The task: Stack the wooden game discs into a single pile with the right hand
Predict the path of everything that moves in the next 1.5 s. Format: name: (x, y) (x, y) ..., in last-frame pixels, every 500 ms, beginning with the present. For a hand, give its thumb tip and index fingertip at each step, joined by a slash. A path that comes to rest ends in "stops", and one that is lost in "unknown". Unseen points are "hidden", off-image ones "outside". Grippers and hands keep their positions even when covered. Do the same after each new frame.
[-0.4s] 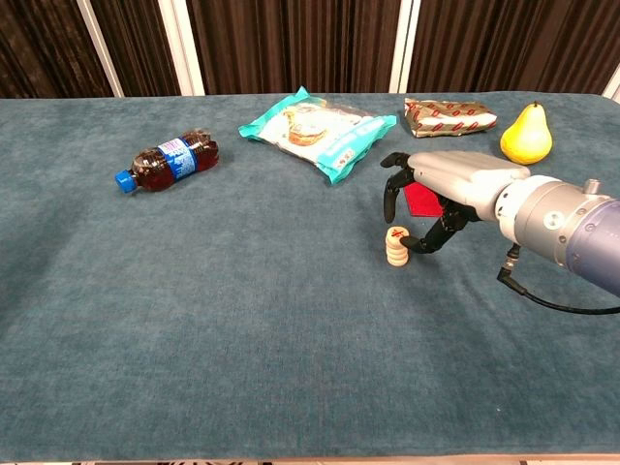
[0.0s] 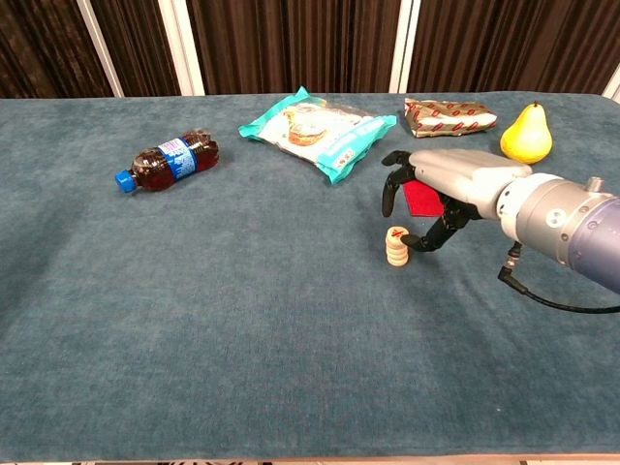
five-fingered robot hand: (404, 239)/(387, 214) (409, 211)/(387, 176) (617, 142)/(586, 46) outside

